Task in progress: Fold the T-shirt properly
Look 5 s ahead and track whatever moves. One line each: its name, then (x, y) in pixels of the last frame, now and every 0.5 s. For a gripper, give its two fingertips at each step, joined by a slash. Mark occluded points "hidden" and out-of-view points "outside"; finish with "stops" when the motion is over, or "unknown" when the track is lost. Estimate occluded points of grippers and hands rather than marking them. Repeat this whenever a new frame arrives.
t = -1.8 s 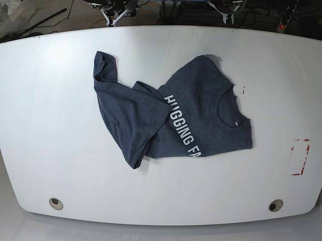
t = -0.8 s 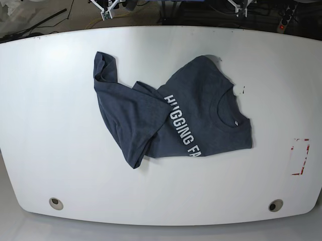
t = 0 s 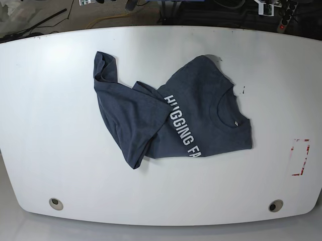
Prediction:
dark blue T-shirt: (174, 113) (174, 113) (174, 113) (174, 113) (174, 113) (174, 113) (174, 115) (168, 121) (153, 129) (143, 137) (140, 140)
robot's left gripper: (263, 16)/(245, 13) (281, 29)/(263, 27) (281, 36)/(260, 35) (281, 36)/(259, 36) (281, 41)/(259, 41) (282, 40)/(260, 40) (282, 40)/(260, 40) (282, 43)/(260, 43) (278, 57)/(257, 57) (253, 83)/(231, 79) (239, 115)/(216, 110)
robot's right gripper: outside (96, 37)/(85, 38) (104, 71)/(88, 79) (119, 102)/(102, 115) (165, 87)/(155, 106) (186, 66)/(181, 85) (193, 77)/(188, 96) (179, 95)/(179, 96) (141, 157)/(140, 158) (120, 205)/(119, 207) (116, 208)/(115, 209)

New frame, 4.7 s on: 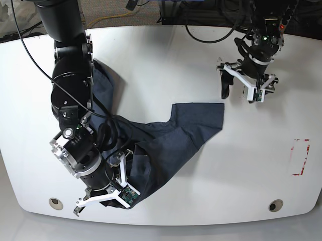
dark blue T-shirt: (141, 140) (140, 141) (141, 143) (144, 148) (148, 153) (168, 174) (199, 204) (196, 202) (171, 158) (164, 130) (162, 120)
robot's left gripper: (248, 102)/(225, 98) (238, 120)/(216, 116) (232, 127)/(212, 124) (209, 127)/(208, 127) (228, 144)/(227, 143) (280, 187)/(279, 187) outside outside (263, 152)/(262, 152) (239, 91)/(238, 91) (223, 62)/(222, 62)
robot's right gripper: (121, 206)/(120, 207) (117, 208)/(116, 209) (117, 205)/(115, 206) (117, 203)/(115, 204) (109, 216)/(107, 217) outside outside outside (65, 180)/(64, 180) (63, 125)/(62, 125) (63, 106)/(62, 106)

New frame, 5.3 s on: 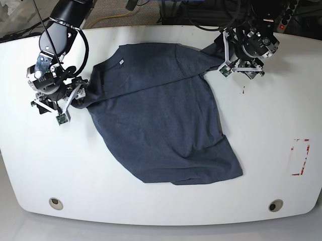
dark blue T-shirt: (160, 114) (160, 114) (160, 115) (160, 115) (159, 114) (152, 109) (138, 100) (133, 96) (138, 100) (152, 107) (172, 113)
robot's left gripper: (235, 71)/(219, 55) (235, 80)/(218, 64) (232, 111)/(214, 95) (228, 114)/(210, 97) (230, 124)/(212, 107) (236, 133)/(215, 120) (263, 145)/(238, 144) (251, 144)/(227, 143) (230, 145)/(228, 145) (262, 142)/(262, 142) (292, 123)/(292, 123)
robot's right gripper: (76, 103)/(56, 109) (69, 83)/(50, 81) (98, 57)/(80, 59) (123, 59)/(107, 62) (116, 62)/(115, 62) (92, 55)/(92, 55) (67, 60)/(66, 60) (70, 62)/(69, 62) (72, 65)/(71, 65) (68, 96)/(67, 96) (82, 115)/(73, 116)

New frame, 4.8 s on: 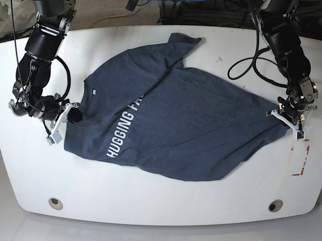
dark blue T-shirt: (171, 115) (175, 109) (175, 108) (173, 106) (168, 104) (165, 103) (159, 117) (177, 166) (175, 174) (165, 170) (169, 143)
robot's left gripper: (285, 131)/(285, 131) (291, 108)/(291, 108) (287, 101)/(286, 101) (284, 101)/(284, 100) (284, 98)/(283, 98) (288, 106)/(287, 106) (284, 135)/(284, 135) (314, 202)/(313, 202) outside outside (294, 130)/(294, 130)
robot's right gripper: (78, 119)/(77, 119) (84, 86)/(72, 85) (108, 85)/(98, 84) (102, 84)/(102, 84) (70, 77)/(69, 77) (61, 96)/(61, 96) (59, 123)/(59, 123) (51, 195)/(50, 195) outside (40, 206)/(40, 206) (53, 132)/(53, 132)

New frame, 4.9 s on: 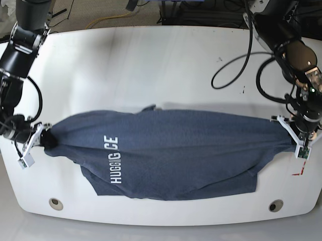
dark blue T-shirt: (170, 153) (170, 124) (173, 114) (177, 103) stops
robot's left gripper: (299, 151)/(298, 151) (291, 92)/(290, 92) (287, 69)/(287, 69) (297, 67)/(275, 60) (300, 84)/(278, 77) (307, 115)/(284, 110) (309, 135)/(283, 133) (293, 140)/(269, 144) (279, 143)/(257, 145) (264, 145)/(246, 145) (257, 144)/(256, 145)
robot's right gripper: (53, 151)/(52, 151) (61, 96)/(60, 96) (66, 77)/(64, 78) (68, 91)/(52, 93) (68, 125)/(49, 123) (78, 132)/(61, 127) (87, 132)/(83, 131) stops

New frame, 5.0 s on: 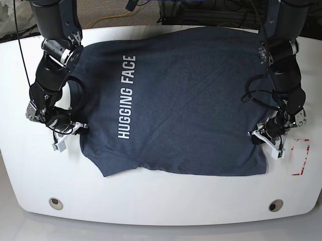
dark blue T-shirt: (177, 102) (179, 136) (181, 170) (177, 177) (169, 166) (169, 136) (170, 114) (170, 102) (170, 97) (170, 97) (175, 96)
robot's left gripper: (258, 144)/(257, 144) (266, 151)/(265, 151) (290, 185)/(289, 185) outside (299, 199)/(299, 199) (279, 126)/(278, 126) (275, 89)/(274, 88) (286, 67)/(270, 58) (304, 65)/(287, 57) (276, 72)/(259, 61) (283, 66)/(268, 55)
robot's right gripper: (86, 130)/(85, 130) (81, 133)/(81, 133) (56, 185)/(55, 185) outside (33, 202)/(32, 202) (60, 117)/(60, 117) (63, 82)/(62, 82) (71, 54)/(63, 56) (80, 57)/(66, 63) (76, 71)/(61, 76) (74, 67)/(59, 70)

